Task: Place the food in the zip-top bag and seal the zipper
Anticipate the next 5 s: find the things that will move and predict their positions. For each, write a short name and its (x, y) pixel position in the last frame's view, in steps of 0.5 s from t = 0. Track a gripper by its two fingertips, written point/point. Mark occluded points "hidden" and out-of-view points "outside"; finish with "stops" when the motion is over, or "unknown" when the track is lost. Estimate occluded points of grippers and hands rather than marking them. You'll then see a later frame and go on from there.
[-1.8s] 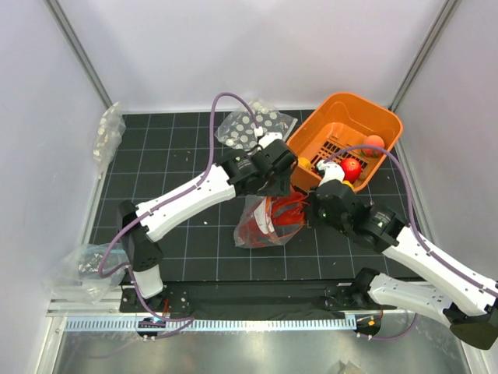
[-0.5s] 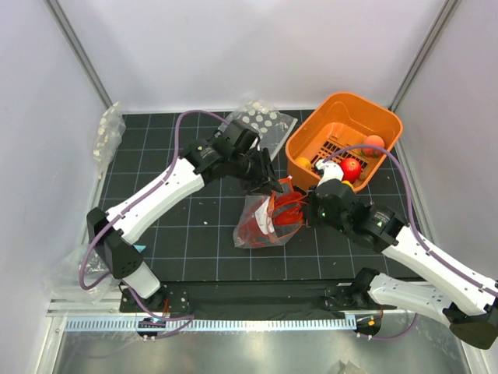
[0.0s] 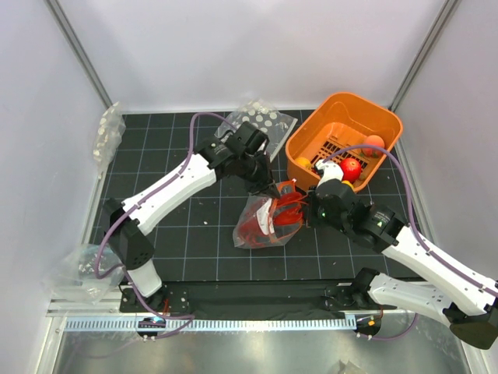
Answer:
clear zip-top bag with orange zipper: (270, 217) (272, 211) (273, 205) (267, 197) (264, 190) (232, 190) (230, 214) (235, 223) stops
red toy lobster: (274, 219) (276, 214) (278, 208) (273, 203) (264, 198) (225, 199) (232, 220) (235, 229) (236, 235) stops
robot's left gripper: (279, 196)/(279, 196) (282, 184)/(282, 184) (254, 196)/(254, 196) (262, 172)/(262, 172) (248, 178)/(248, 178) (222, 173)/(222, 173) (237, 199)/(237, 199) (260, 210)/(260, 210) (262, 227)/(280, 228) (239, 233)/(260, 231) (203, 246)/(223, 233)
robot's right gripper: (301, 212)/(301, 212) (301, 209)/(302, 209) (307, 210)/(307, 210) (303, 202)/(303, 202) (287, 174)/(288, 174) (254, 184)/(254, 184) (265, 231)/(266, 231) (272, 236)/(278, 234) (284, 244)/(302, 239) (280, 246)/(295, 241) (260, 253)/(276, 240)

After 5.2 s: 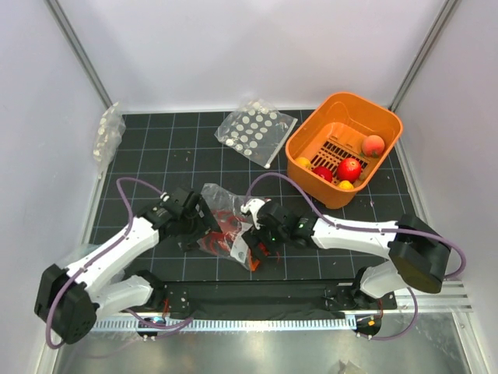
clear zip-top bag with orange zipper: (232, 225) (218, 224) (210, 219) (225, 207) (229, 200) (230, 197) (232, 195) (236, 195) (239, 194) (235, 198) (229, 203)
red toy lobster: (231, 235) (220, 234) (212, 228) (223, 212) (225, 205) (227, 202) (230, 200) (235, 198) (240, 193) (237, 195) (232, 201)
robot's left gripper: (200, 245)/(220, 231) (202, 229)/(223, 217) (195, 229)/(216, 217) (195, 246)/(211, 228) (204, 242)/(219, 223) (219, 235)/(231, 221) (224, 223)/(224, 223) (229, 223)/(229, 223) (235, 221)/(235, 221) (238, 221)/(238, 221) (246, 230)/(246, 230)
robot's right gripper: (254, 255)/(269, 238) (247, 260)/(256, 241) (235, 250)/(240, 239) (245, 247)/(252, 237) (247, 240)/(256, 232) (239, 237)/(248, 230) (238, 234)/(248, 229) (240, 225)/(251, 222) (242, 218)/(254, 217) (243, 215)/(255, 215) (240, 202)/(253, 202)

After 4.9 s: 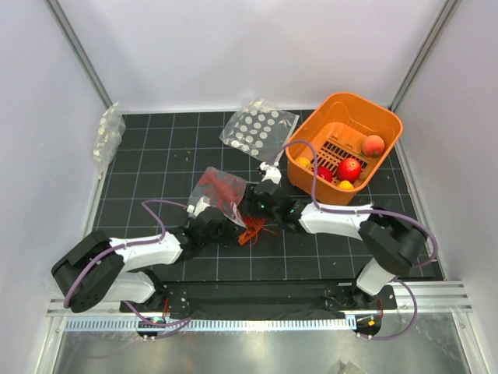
red apple: (349, 169) (349, 169) (349, 169) (349, 169) (349, 169) (349, 170) (344, 163) (335, 161) (308, 195) (304, 227) (286, 229)
robot's left gripper: (245, 229)/(245, 229) (244, 236)/(247, 231) (232, 227)/(250, 218) (230, 220)/(253, 217) (237, 213)/(262, 214) (241, 213)/(265, 216) (246, 210)/(269, 215) (247, 213)/(268, 219) (249, 227)/(260, 230) (256, 229)/(256, 229) (254, 219)/(254, 219)
robot's right gripper: (239, 207)/(252, 207) (263, 194)/(272, 195) (284, 186)/(297, 186) (319, 144)/(342, 154) (341, 152)/(365, 164) (342, 163)/(365, 173) (341, 149)/(359, 161) (332, 151)/(350, 161) (306, 187)/(322, 193) (301, 221)/(316, 228) (284, 226)/(297, 234)

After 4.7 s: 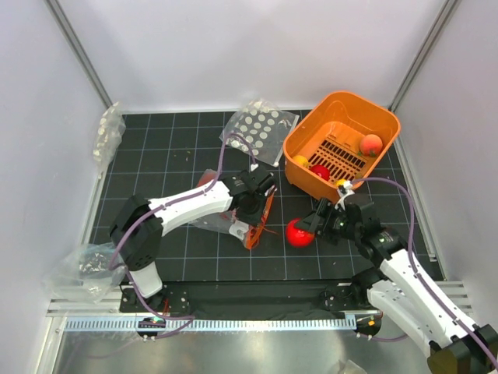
clear zip-top bag with orange zipper: (232, 206) (231, 206) (229, 206) (224, 211) (219, 215) (218, 217) stops
red toy lobster: (232, 203) (232, 204) (231, 206) (228, 211) (223, 215) stops
red apple: (300, 233) (273, 226) (257, 219) (248, 220) (240, 224) (240, 227) (235, 228) (236, 229) (225, 229) (211, 231) (204, 233)
robot's left gripper: (255, 225)/(255, 225) (254, 218)/(254, 218) (253, 216)/(253, 216) (245, 222)/(245, 222) (241, 226)/(241, 226) (240, 227)/(240, 227) (236, 230)/(236, 230) (236, 229)/(236, 229) (240, 226)/(240, 226) (240, 226)/(240, 226) (236, 228)/(236, 228)
robot's right gripper: (296, 226)/(311, 233) (269, 224)/(283, 231) (247, 205)/(259, 212) (236, 210)/(247, 217) (233, 217)/(242, 224) (237, 223)/(246, 227) (229, 223)/(240, 228) (232, 222)/(245, 228) (237, 227)/(238, 228) (223, 232)/(224, 232) (232, 227)/(235, 228)

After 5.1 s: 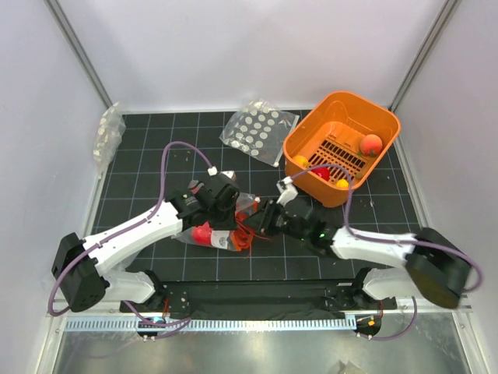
clear zip-top bag with orange zipper: (216, 218) (217, 219) (218, 220) (218, 220) (221, 221) (225, 221) (227, 222) (227, 221) (226, 221) (224, 218) (223, 216)
red toy lobster: (222, 216) (223, 215) (224, 215) (225, 215) (227, 217) (230, 217) (233, 218) stops
peach: (370, 145) hidden hidden (371, 145) (372, 146) hidden (354, 111) (329, 142) (321, 176) (307, 195) (281, 214)
robot's left gripper: (236, 227)/(236, 227) (237, 231)/(237, 231) (237, 231)/(237, 231) (240, 233)/(240, 233) (244, 236)/(244, 236) (251, 233)/(251, 233) (253, 234)/(253, 234) (252, 229)/(252, 229) (249, 231)/(249, 231) (246, 224)/(246, 224) (244, 221)/(244, 221)
robot's right gripper: (244, 221)/(247, 222) (297, 167)/(305, 169) (344, 131)/(366, 144) (353, 129)/(376, 142) (360, 138)/(382, 149) (360, 139)/(377, 147) (352, 110)/(371, 120) (311, 146)/(332, 150) (314, 189)/(335, 193) (298, 204)/(316, 207) (273, 225)/(290, 224)

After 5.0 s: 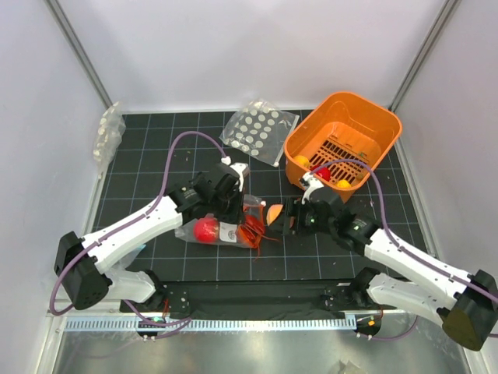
clear zip-top bag with orange zipper: (223, 216) (222, 216) (220, 218) (216, 225) (210, 234) (207, 235) (208, 233) (222, 222) (276, 221) (274, 215) (275, 214)
red toy lobster: (232, 221) (232, 222) (231, 225) (226, 232) (220, 240) (216, 240) (216, 237) (232, 234) (281, 231) (275, 227) (276, 224)
red apple: (206, 230) (208, 230) (203, 232) (199, 235) (193, 242) (188, 241) (187, 236) (200, 219) (254, 211) hidden hidden
peach: (279, 216) (259, 220) hidden hidden hidden hidden hidden (233, 232) (272, 224) stops
robot's left gripper: (244, 220)/(244, 220) (245, 219)/(245, 219) (245, 221)/(245, 221) (243, 229)/(243, 229) (234, 245)/(234, 245) (230, 244)/(230, 244) (227, 242)/(227, 242) (249, 215)/(249, 215) (290, 197)/(290, 197) (283, 200)/(283, 200) (281, 192)/(281, 192)
robot's right gripper: (271, 226)/(288, 226) (253, 230)/(270, 228) (231, 233)/(245, 228) (228, 244)/(241, 239) (222, 257)/(235, 251) (222, 256)/(237, 249) (224, 257)/(238, 251) (225, 247)/(238, 237) (259, 231)/(277, 217) (258, 233)/(278, 221) (256, 227)/(278, 214)

